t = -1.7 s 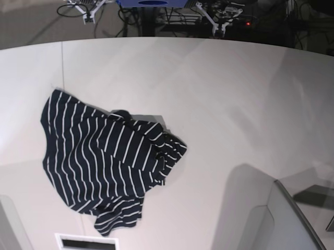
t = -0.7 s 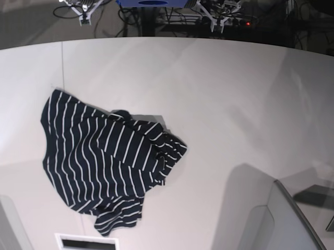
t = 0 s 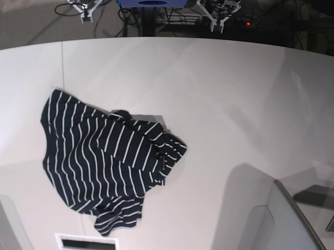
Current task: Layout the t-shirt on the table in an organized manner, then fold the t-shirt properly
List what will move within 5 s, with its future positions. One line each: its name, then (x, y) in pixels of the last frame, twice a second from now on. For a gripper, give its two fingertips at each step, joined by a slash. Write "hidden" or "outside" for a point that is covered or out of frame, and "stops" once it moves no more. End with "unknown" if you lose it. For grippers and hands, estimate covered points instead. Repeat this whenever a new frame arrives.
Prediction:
navy striped t-shirt: (106, 159) (106, 159) (106, 159) (106, 159) (106, 159) (106, 159) (106, 159) (106, 159) (109, 160) (114, 160) (118, 161)
robot's left gripper: (212, 9)/(212, 9) (221, 5)/(221, 5) (240, 14)/(239, 14) (230, 85)/(229, 85) (227, 92)/(224, 92) (229, 87)/(214, 87) (184, 105)/(166, 103) (165, 131)/(147, 130) (153, 126)/(150, 126) (178, 136)/(177, 136) (191, 150)/(190, 150)
robot's right gripper: (95, 0)/(93, 0) outside (48, 2)/(48, 2) (52, 94)/(34, 90) (43, 117)/(28, 106) (58, 123)/(44, 112) (63, 122)/(52, 116) (63, 122)/(52, 115) (63, 122)/(52, 115) (57, 117)/(56, 117) (40, 142)/(39, 141)

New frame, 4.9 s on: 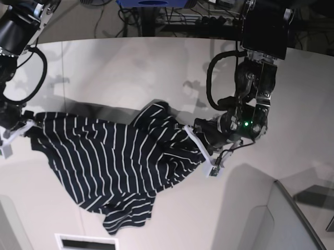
navy striped t-shirt: (118, 160) (116, 161) (114, 162) (114, 162) (114, 162) (116, 160) (126, 153) (137, 149) (141, 150) (151, 140) (156, 139)
robot's left gripper: (189, 143)/(188, 142) (180, 153)/(178, 153) (207, 142)/(172, 132) (176, 108)/(145, 102) (152, 116)/(139, 113) (196, 121)/(194, 121) (232, 118)/(230, 117) (269, 126)/(267, 125) (295, 137)/(293, 136) (311, 133)/(288, 112) (326, 139)/(294, 128)
robot's right gripper: (42, 139)/(41, 138) (28, 151)/(27, 151) (30, 143)/(29, 143) (31, 139)/(30, 139) (31, 138)/(30, 137) (30, 138)/(29, 138) (24, 139)/(23, 139) (22, 141)/(22, 141) (24, 139)/(24, 139) (45, 128)/(45, 128) (44, 134)/(43, 134)

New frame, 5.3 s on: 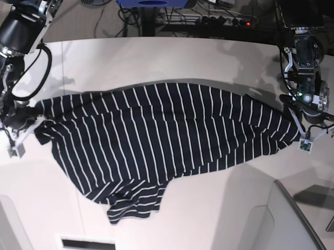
navy striped t-shirt: (157, 139) (161, 135) (162, 135) (162, 135) (163, 135) (163, 135) (163, 135) (163, 135) (159, 139) (155, 144) (156, 145)
robot's left gripper: (331, 131)/(301, 122) (325, 133)/(297, 127) (319, 129)/(288, 117) (310, 84)/(282, 76) (300, 85)/(273, 72) (291, 65)/(268, 69) (289, 84)/(272, 97) (272, 91)/(271, 92) (283, 121)/(283, 121) (262, 159)/(261, 159) (269, 152)/(250, 163)

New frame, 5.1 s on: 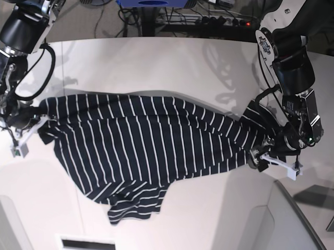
navy striped t-shirt: (156, 145) (159, 145) (159, 145) (159, 145) (159, 145) (161, 145) (172, 149) (176, 149) (176, 149) (176, 147) (174, 141)
robot's left gripper: (273, 150)/(250, 163) (287, 115)/(263, 127) (269, 100)/(246, 112) (257, 111)/(244, 119) (256, 106)/(255, 106) (297, 120)/(296, 120) (312, 108)/(311, 108) (310, 106)/(309, 106) (310, 106)/(309, 106) (308, 101)/(307, 102) (313, 108)/(312, 108)
robot's right gripper: (48, 133)/(47, 133) (48, 132)/(48, 132) (48, 132)/(48, 132) (49, 132)/(48, 132) (48, 133)/(48, 133) (59, 161)/(58, 161) (72, 171)/(71, 171) (69, 157)/(49, 152) (83, 137)/(64, 132) (78, 125)/(77, 125) (63, 121)/(61, 121)

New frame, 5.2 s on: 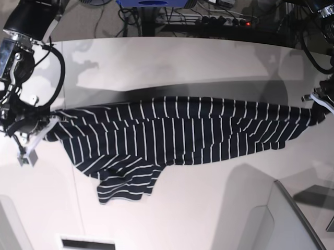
robot's left gripper: (315, 114)/(315, 114) (310, 121)/(310, 122) (307, 108)/(306, 108) (307, 108)/(306, 108) (307, 108)/(306, 108) (306, 107)/(306, 107) (313, 131)/(312, 131) (309, 124)/(308, 124) (308, 115)/(307, 115) stops
robot's right gripper: (56, 131)/(55, 131) (70, 148)/(69, 148) (80, 151)/(60, 152) (87, 121)/(68, 123) (92, 122)/(77, 124) (84, 122)/(84, 122) (77, 156)/(76, 156) (92, 164)/(88, 164) (88, 133)/(65, 137) (83, 126)/(69, 128) (77, 128)/(77, 128)

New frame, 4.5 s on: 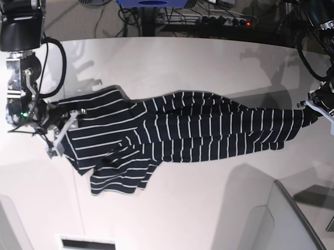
navy striped t-shirt: (170, 133) (169, 133) (169, 129) (168, 119) (168, 109) (168, 108) (168, 108) (164, 105) (163, 101) (163, 111) (168, 132)
robot's left gripper: (307, 115)/(307, 115) (308, 115)/(307, 115) (309, 110)/(308, 110) (308, 80)/(307, 80) (297, 75)/(296, 75) (296, 76)/(295, 76) (296, 77)/(295, 77) (295, 68)/(294, 68) (295, 67)/(294, 67) (284, 75)/(283, 75) (267, 99)/(266, 99)
robot's right gripper: (84, 126)/(68, 128) (77, 127)/(77, 128) (55, 103)/(54, 103) (57, 70)/(57, 70) (66, 52)/(59, 52) (73, 75)/(54, 77) (75, 80)/(66, 81) (56, 59)/(56, 59) (54, 57)/(53, 57) (68, 87)/(67, 87) (103, 108)/(102, 108)

